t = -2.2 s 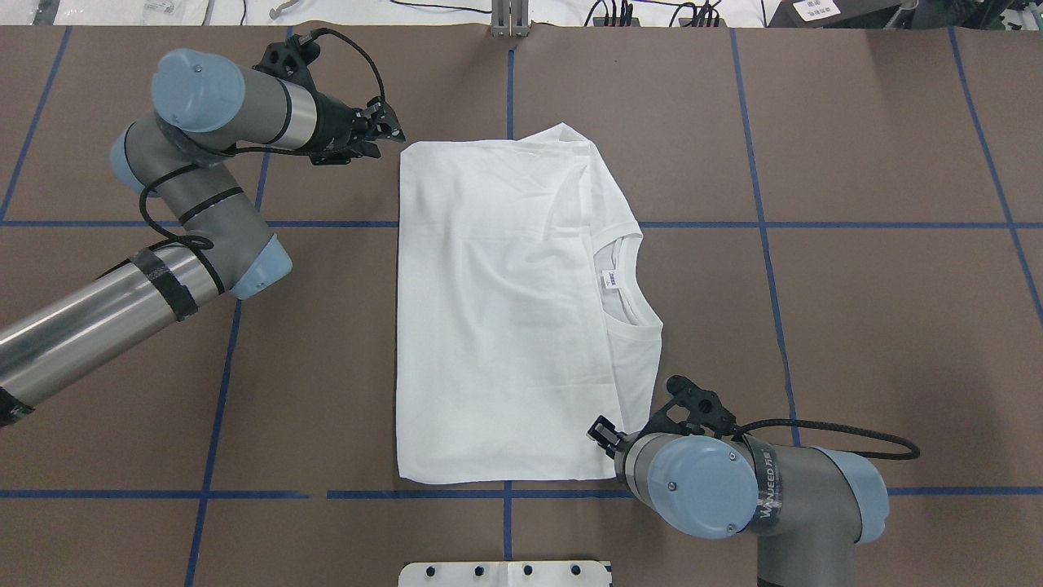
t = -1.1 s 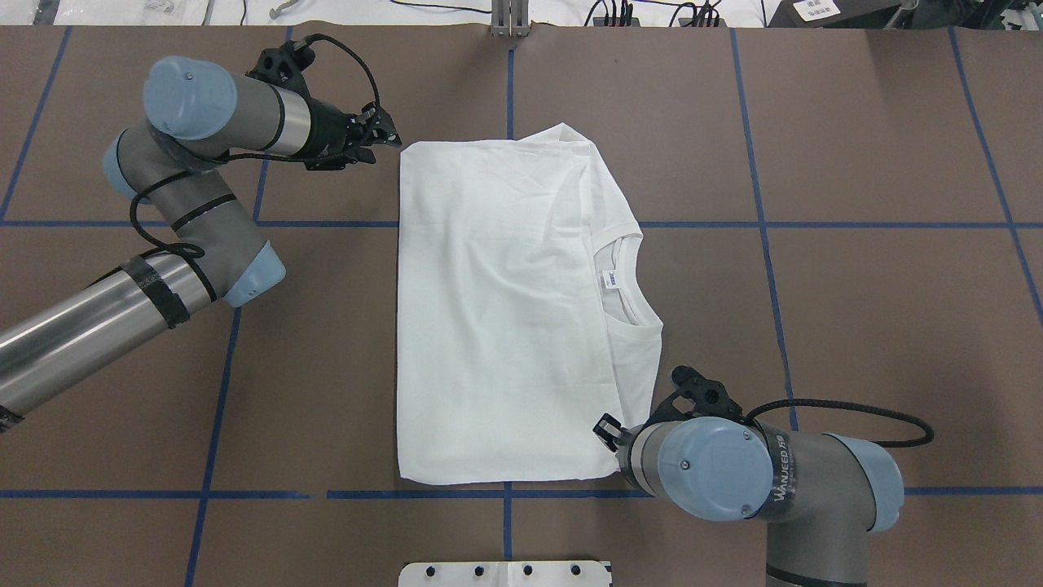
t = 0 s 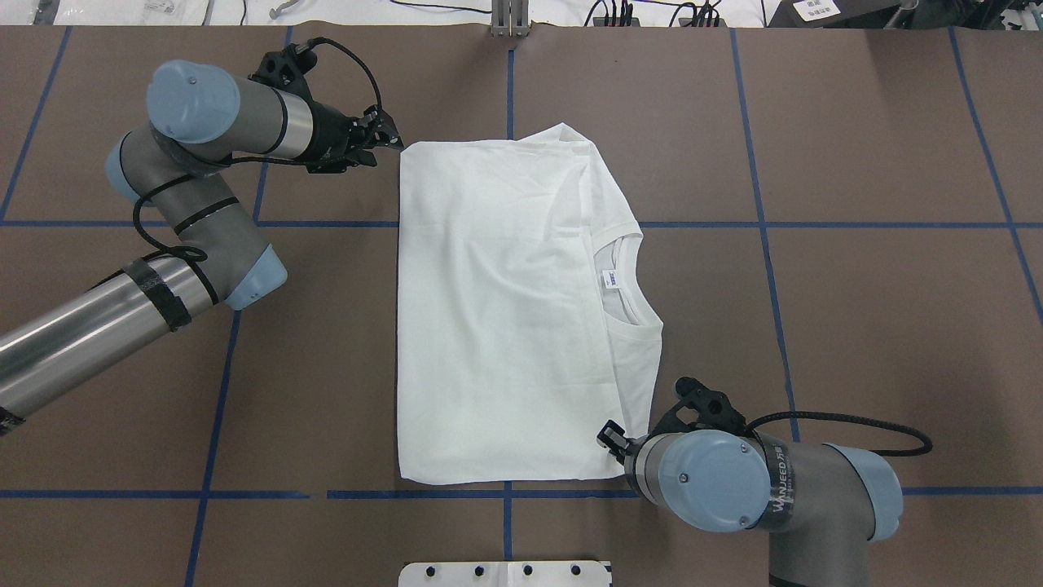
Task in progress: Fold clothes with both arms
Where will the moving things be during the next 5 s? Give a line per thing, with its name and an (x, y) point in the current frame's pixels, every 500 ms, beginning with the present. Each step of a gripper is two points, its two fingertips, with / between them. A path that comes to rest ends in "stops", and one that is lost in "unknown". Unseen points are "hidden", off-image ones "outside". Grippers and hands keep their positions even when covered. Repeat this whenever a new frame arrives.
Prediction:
white T-shirt: (518, 310) (520, 311) (521, 313) (520, 316) (520, 318) (520, 318) (520, 318) (521, 322) (523, 316) (523, 292) (523, 268)
robot's left gripper: (375, 160)/(399, 144) (375, 160)/(400, 144) (375, 160)/(400, 144) (365, 211)/(389, 192) (379, 355)/(404, 334) (386, 468)/(412, 449) (401, 474)/(402, 472) (409, 476)/(410, 476) (412, 478)/(413, 478) (420, 309)/(421, 308) (411, 207)/(413, 206)
robot's right gripper: (615, 449)/(650, 476) (617, 452)/(647, 476) (626, 460)/(632, 464) (623, 464)/(627, 467) (623, 466)/(626, 468) (621, 465)/(625, 468) (621, 465)/(624, 467) (620, 465)/(624, 467) (637, 457)/(641, 460) (622, 311)/(625, 314) (607, 204)/(611, 206)

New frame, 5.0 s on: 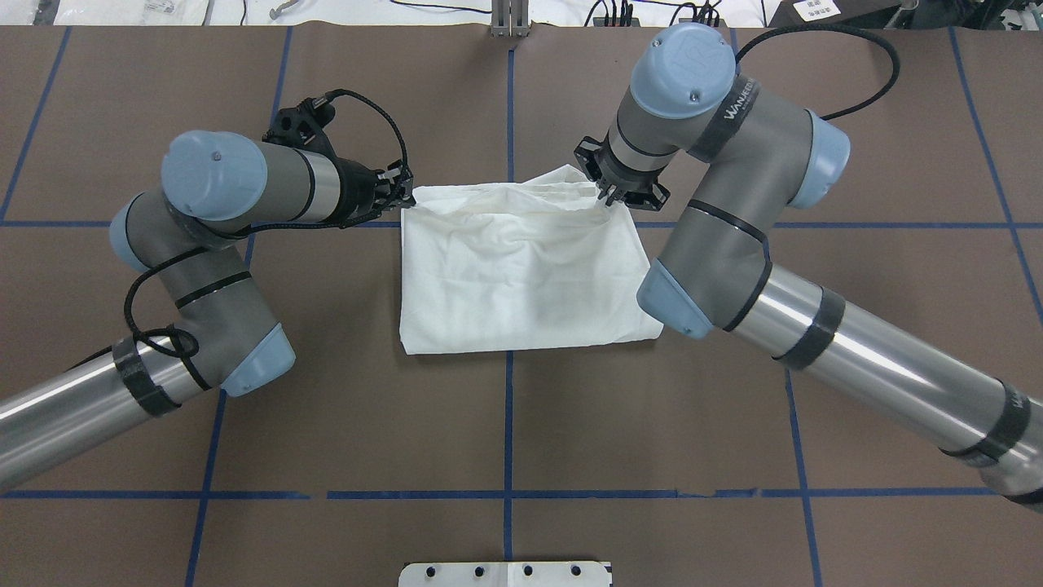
robot's left gripper: (408, 200)/(410, 199) (362, 160)/(385, 146) (305, 150)/(331, 145) (168, 114)/(194, 122) (19, 67)/(49, 80) outside outside outside outside outside outside
robot's right gripper: (603, 195)/(610, 200) (596, 113)/(636, 131) (701, 109)/(757, 120) (894, 117)/(954, 114) (1040, 115)/outside outside (1038, 195)/outside (1023, 207)/outside (1013, 221)/outside (1040, 205)/outside outside

